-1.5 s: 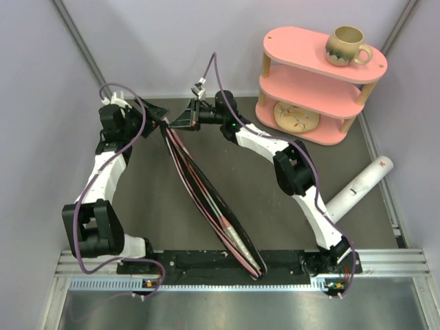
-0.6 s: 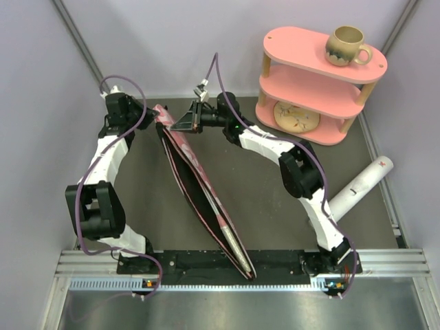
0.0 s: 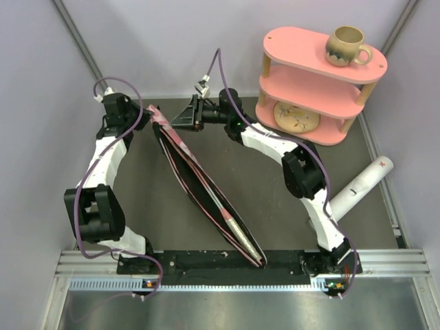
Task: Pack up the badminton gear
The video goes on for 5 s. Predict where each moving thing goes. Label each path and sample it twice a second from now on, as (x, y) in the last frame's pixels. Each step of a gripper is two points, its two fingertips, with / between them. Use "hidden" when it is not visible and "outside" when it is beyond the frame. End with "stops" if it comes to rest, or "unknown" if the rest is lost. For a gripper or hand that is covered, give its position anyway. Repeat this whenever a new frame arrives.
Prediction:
robot's left gripper: (152, 113)/(152, 113) (152, 115)/(152, 115) (152, 115)/(152, 115) (152, 116)/(152, 116) (153, 116)/(153, 116) (154, 116)/(154, 116) (151, 118)/(151, 118) (151, 117)/(151, 117) (147, 115)/(147, 115) (145, 121)/(145, 121) (145, 126)/(145, 126)
robot's right gripper: (170, 125)/(172, 127) (167, 124)/(168, 127) (162, 125)/(163, 128) (160, 126)/(161, 128) (161, 129)/(162, 131) (161, 132)/(161, 132) (163, 133)/(163, 133) (173, 144)/(173, 144) (196, 168)/(196, 168) (175, 160)/(187, 150) (181, 169)/(194, 154)

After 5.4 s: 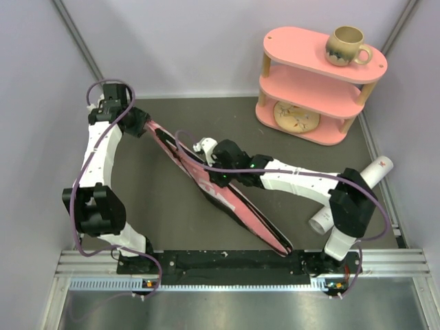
pink racket bag: (210, 184) (210, 182) (212, 181) (211, 181) (209, 179) (207, 178) (208, 180) (195, 175) (169, 169) (179, 166) (172, 155)
robot's left gripper: (144, 130)/(148, 121) (158, 153)/(173, 150) (180, 158)/(187, 158) (182, 152)/(189, 151) (187, 149)/(187, 149) (193, 158)/(193, 158) (196, 160)/(196, 160) (203, 167)/(203, 167) (207, 174)/(207, 174) (208, 174)/(208, 174) (223, 177)/(223, 177)
robot's right gripper: (211, 180)/(211, 179) (213, 179)/(213, 179) (215, 177)/(215, 177) (214, 178)/(215, 178) (214, 178)/(215, 178) (211, 175)/(211, 175) (237, 197)/(246, 187) (232, 186)/(232, 186) (223, 187)/(233, 175) (254, 197)/(254, 197) (228, 179)/(228, 179)

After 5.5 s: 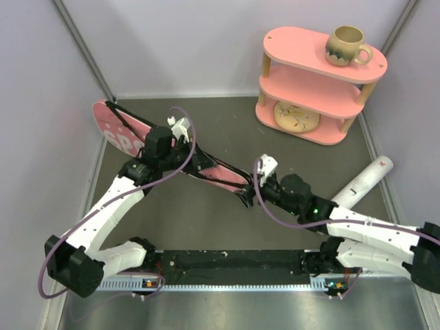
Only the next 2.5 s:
pink racket bag: (163, 148) (161, 148) (150, 148) (158, 150) (176, 152) (194, 154)
robot's left gripper: (216, 165)/(216, 165) (216, 166)/(216, 166) (231, 178)/(231, 178) (245, 176)/(246, 175) (203, 157)/(221, 159) (187, 161)/(207, 164)
robot's right gripper: (235, 190)/(250, 175) (242, 187)/(244, 185) (232, 182)/(234, 180) (235, 180)/(238, 178) (261, 199)/(264, 198) (272, 198)/(290, 200)

